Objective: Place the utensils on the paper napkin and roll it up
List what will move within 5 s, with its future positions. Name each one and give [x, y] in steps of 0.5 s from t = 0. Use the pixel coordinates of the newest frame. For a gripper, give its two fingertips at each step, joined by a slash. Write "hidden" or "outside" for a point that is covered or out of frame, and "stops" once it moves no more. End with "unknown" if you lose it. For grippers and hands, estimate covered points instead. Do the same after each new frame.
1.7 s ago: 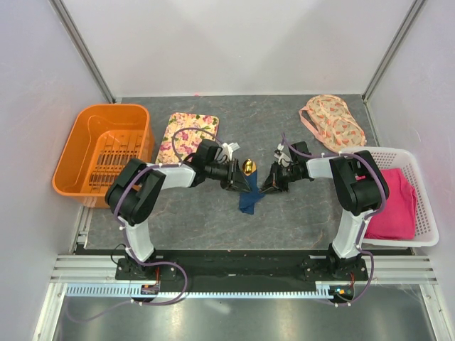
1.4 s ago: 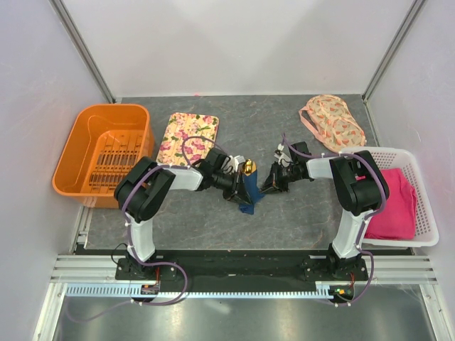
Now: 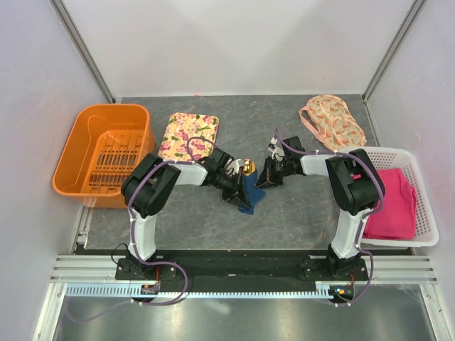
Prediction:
blue paper napkin: [249, 193] [249, 193] [249, 193] [249, 193] [249, 193] [249, 193] [249, 193] [248, 192] [247, 189] [246, 185] [245, 180]
gold utensils: [247, 184] [247, 184] [247, 184] [247, 184] [247, 184] [247, 184] [247, 184] [245, 184] [244, 181] [243, 177] [242, 173]
robot's left gripper: [250, 207]/[250, 207] [250, 194]/[251, 193] [247, 206]/[247, 206] [251, 204]/[251, 204] [250, 212]/[250, 212] [250, 212]/[250, 212] [250, 212]/[250, 212] [250, 212]/[250, 212] [246, 200]/[251, 198] [218, 169]/[231, 168] [209, 158]/[224, 163]
robot's right gripper: [255, 188]/[255, 188] [254, 188]/[254, 188] [254, 188]/[254, 188] [254, 188]/[254, 188] [254, 188]/[254, 188] [249, 181]/[258, 186] [247, 183]/[257, 187] [249, 185]/[251, 185] [251, 182]/[251, 182] [250, 178]/[250, 178] [248, 171]/[248, 171]

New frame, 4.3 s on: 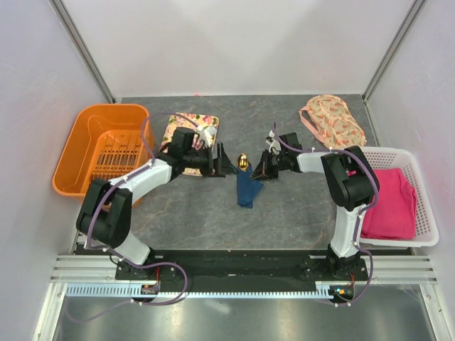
blue paper napkin: [247, 187] [245, 182] [246, 172] [242, 155] [234, 153] [227, 164] [222, 173] [221, 172] [221, 168] [221, 165] [213, 142]
gold utensils: [244, 178] [243, 174] [242, 167] [237, 149] [227, 146] [218, 156] [212, 165] [211, 166] [212, 162] [212, 156] [204, 134]
robot's left gripper: [226, 175]/[238, 173] [209, 159]/[225, 163] [206, 155]/[219, 158] [208, 152]/[218, 163] [209, 146]/[215, 162] [215, 150]/[218, 167] [219, 154]/[219, 168] [218, 156]/[218, 163] [217, 159]/[217, 159] [219, 151]/[219, 151] [202, 118]/[202, 118]
robot's right gripper: [251, 178]/[251, 178] [249, 172]/[249, 172] [246, 166]/[246, 166] [243, 145]/[243, 145] [232, 145]/[232, 145] [224, 156]/[224, 156] [219, 164]/[219, 164] [219, 164]/[219, 164] [219, 162]/[219, 162] [222, 156]/[226, 146] [233, 146]/[240, 143]

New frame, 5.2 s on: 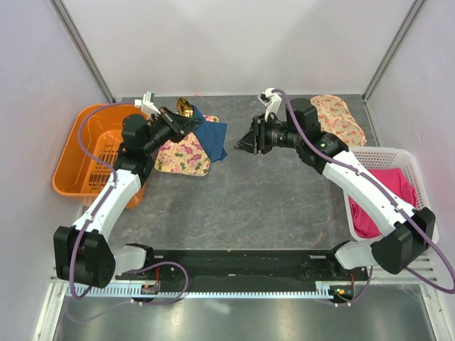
blue paper napkin: [210, 134] [209, 134] [208, 134] [211, 136] [212, 139] [215, 144] [219, 147] stops
gold utensils: [200, 127] [200, 127] [199, 128] [201, 129] [202, 132] [208, 135] stops
robot's left gripper: [201, 120]/[201, 120] [200, 121]/[200, 121] [200, 120]/[200, 120] [200, 122]/[200, 122] [202, 123]/[202, 123] [210, 128]/[210, 128] [215, 130]/[215, 130] [216, 132]/[217, 130] [220, 138]/[222, 135] [222, 133]/[222, 133] [221, 132]/[221, 132]
robot's right gripper: [234, 146]/[239, 144] [215, 159]/[223, 155] [216, 156]/[219, 155] [223, 155]/[223, 155] [225, 151]/[238, 150] [217, 147]/[231, 143] [219, 152]/[220, 151] [221, 153]/[221, 153] [219, 150]/[219, 150] [219, 152]/[219, 152] [225, 147]/[231, 146]

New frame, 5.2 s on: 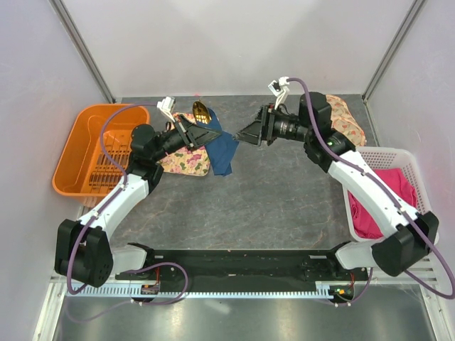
blue paper napkin: [220, 144] [219, 145] [218, 145] [218, 146] [219, 147] [218, 147] [219, 146] [221, 136] stops
gold utensils: [211, 135] [211, 136] [212, 137] [213, 138] [214, 139] [214, 139] [216, 137] [219, 126] stops
robot's left gripper: [220, 132]/[220, 132] [220, 133]/[220, 133] [220, 133]/[220, 133] [222, 134]/[222, 134] [223, 135]/[223, 135] [225, 136]/[225, 136] [219, 137]/[222, 134] [219, 145]/[222, 143] [229, 147]/[230, 147] stops
robot's right gripper: [233, 136]/[240, 133] [229, 140]/[231, 139] [226, 147]/[231, 144] [223, 150]/[228, 147] [219, 153]/[223, 151] [219, 154]/[219, 154] [220, 151]/[220, 151] [221, 141]/[221, 141] [221, 139]/[221, 139] [220, 140]/[222, 141] [228, 136]/[232, 136]

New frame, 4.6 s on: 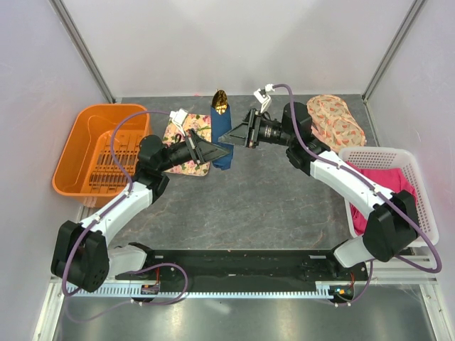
blue paper napkin: [222, 137] [221, 137] [221, 137] [221, 137] [220, 136] [220, 135] [220, 136] [221, 138] [222, 141] [222, 145] [221, 146]
gold utensils: [221, 126] [221, 126] [220, 126] [220, 126] [220, 126] [219, 125] [220, 125] [221, 128] [222, 130] [222, 135] [220, 136]
robot's right gripper: [220, 139]/[223, 139] [231, 136]/[233, 136] [231, 135]/[232, 135] [232, 140]/[232, 140] [231, 144]/[233, 144] [230, 149]/[232, 149] [228, 149]/[231, 150] [224, 137]/[228, 138] [224, 137]/[224, 137] [224, 141]/[224, 141] [223, 143]/[223, 143]

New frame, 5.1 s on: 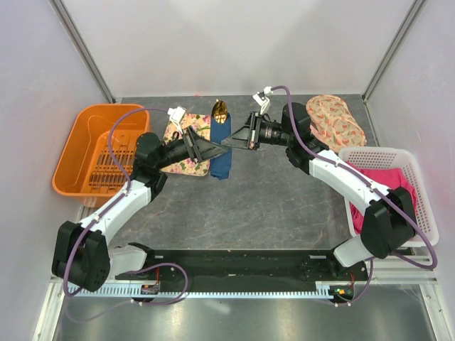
blue paper napkin: [220, 146] [218, 149] [166, 132] [123, 134] [114, 143] [116, 148] [119, 152] [129, 152] [131, 153] stops
gold utensils: [220, 136] [217, 138] [166, 120] [123, 124] [115, 134] [117, 140] [120, 144] [130, 145] [133, 147] stops
robot's left gripper: [227, 149]/[228, 149] [224, 150]/[224, 150] [180, 136]/[180, 136] [119, 134]/[119, 134] [119, 145]/[119, 145] [116, 143]/[116, 143] [124, 154]/[124, 154] [135, 155]/[135, 155] [138, 156]/[138, 156] [136, 159]/[139, 157] [133, 159]/[145, 152]
robot's right gripper: [223, 143]/[223, 143] [221, 142]/[225, 143] [224, 139]/[232, 140] [226, 145]/[235, 145] [238, 149]/[251, 147] [249, 153]/[264, 146] [246, 148]/[260, 139] [251, 148]/[265, 140] stops

